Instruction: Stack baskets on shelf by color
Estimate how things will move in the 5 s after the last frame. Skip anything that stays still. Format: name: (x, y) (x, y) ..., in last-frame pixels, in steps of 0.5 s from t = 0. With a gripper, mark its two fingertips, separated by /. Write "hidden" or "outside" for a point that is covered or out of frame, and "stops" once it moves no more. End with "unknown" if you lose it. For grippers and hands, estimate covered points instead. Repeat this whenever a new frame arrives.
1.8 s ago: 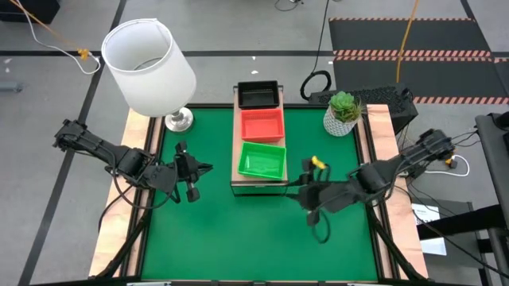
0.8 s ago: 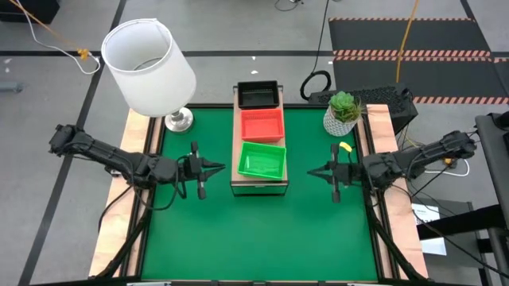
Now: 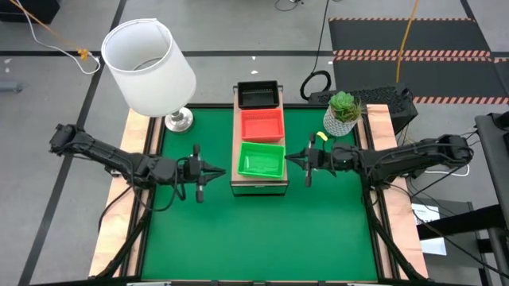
robot's left gripper: (225, 171)/(225, 173) (224, 176)/(224, 178) (215, 177)/(215, 179) (208, 176)/(208, 178) (204, 178)/(204, 180) (203, 177)/(203, 179) (203, 174)/(203, 176) (203, 174)/(203, 176) (203, 174)/(203, 175) (200, 172)/(200, 174) (196, 173)/(196, 174)
robot's right gripper: (284, 157)/(284, 157) (284, 157)/(284, 157) (299, 162)/(299, 162) (306, 166)/(306, 166) (307, 165)/(307, 165) (308, 168)/(308, 168) (312, 167)/(312, 167) (317, 166)/(317, 166) stops

